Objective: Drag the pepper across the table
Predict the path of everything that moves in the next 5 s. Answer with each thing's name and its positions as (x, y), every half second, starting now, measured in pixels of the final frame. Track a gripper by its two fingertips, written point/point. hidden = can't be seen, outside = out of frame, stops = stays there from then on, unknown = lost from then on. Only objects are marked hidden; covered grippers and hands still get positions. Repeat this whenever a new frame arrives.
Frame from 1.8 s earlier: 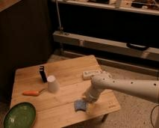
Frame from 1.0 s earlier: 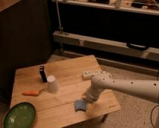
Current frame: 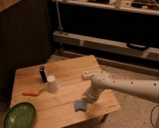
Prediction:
robot's right gripper: (86, 112)/(82, 95) (86, 112)/(82, 95) (86, 111)/(83, 94) (83, 100)/(79, 83) (66, 92)/(60, 75) (56, 89)/(47, 72) (47, 90)/(38, 74) (46, 92)/(39, 76) (45, 91)/(39, 75) (42, 93)/(35, 78) (40, 94)/(34, 80)

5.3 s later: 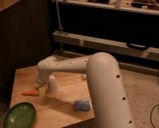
orange carrot-shaped pepper: (32, 93) (32, 93) (32, 93) (32, 93) (31, 93) (31, 94) (30, 94) (30, 94) (30, 94) (30, 95) (38, 95)
white paper cup: (53, 84) (53, 84) (55, 83) (56, 82) stops
robot's right gripper: (38, 96)/(33, 82) (37, 98)/(33, 83) (38, 97)/(33, 83) (37, 98)/(32, 84) (37, 99)/(31, 85) (34, 96)/(32, 89) (33, 93)/(32, 92) (33, 93)/(32, 92) (33, 93)/(32, 92) (33, 93)/(32, 92) (42, 93)/(41, 92)

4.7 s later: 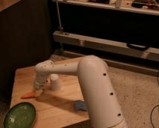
orange carrot-shaped pepper: (30, 95) (44, 95) (52, 95) (52, 95) (52, 95) (53, 95) (53, 95) (53, 95) (53, 95) (54, 96) (61, 94)
robot's right gripper: (34, 93)/(33, 93) (48, 93)/(48, 92) (56, 93)/(56, 92) (57, 93)/(56, 93) (56, 93)/(56, 93) (57, 94)/(56, 93) (57, 94)/(56, 93) (57, 94)/(56, 92) (58, 99)/(55, 88) (59, 100)/(56, 87) (64, 92)/(63, 89)

